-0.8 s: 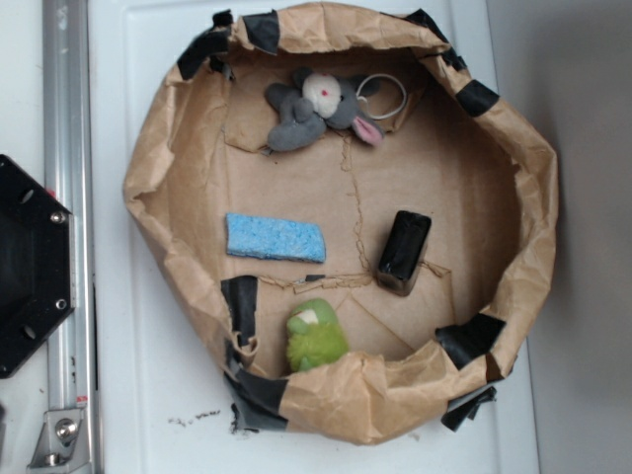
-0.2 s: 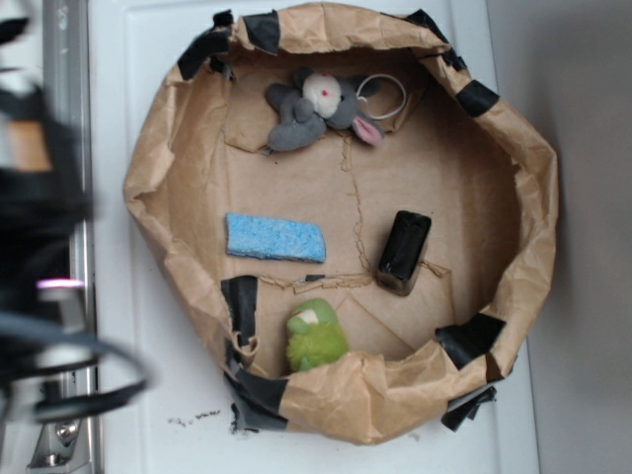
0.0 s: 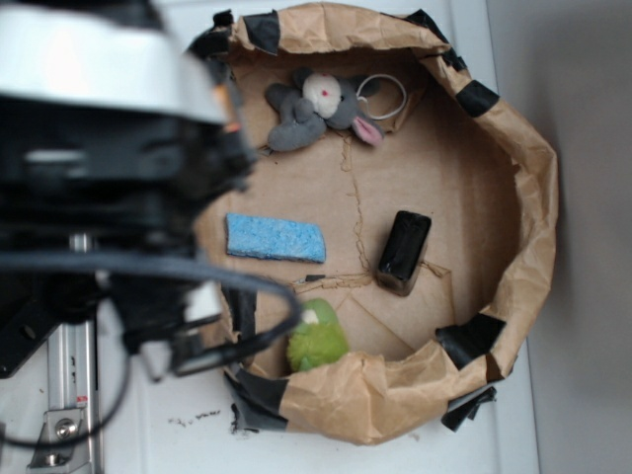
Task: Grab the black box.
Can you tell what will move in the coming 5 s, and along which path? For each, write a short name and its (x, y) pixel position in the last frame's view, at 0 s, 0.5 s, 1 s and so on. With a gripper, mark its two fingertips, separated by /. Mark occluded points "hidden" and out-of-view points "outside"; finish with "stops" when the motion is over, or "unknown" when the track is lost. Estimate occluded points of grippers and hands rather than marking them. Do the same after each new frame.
green plush frog: (317, 339) (317, 339) (317, 339) (317, 339) (317, 339) (317, 339) (317, 339) (327, 344) (343, 352) stops
robot gripper: (84, 242)/(197, 296) (240, 127)/(338, 220) (255, 143)/(357, 223) (270, 160)/(377, 225) (284, 177)/(397, 228) (306, 187)/(413, 235) (343, 213)/(442, 254) (370, 240)/(447, 269) (388, 259)/(432, 274) (360, 239)/(401, 257) (334, 232)/(374, 253)

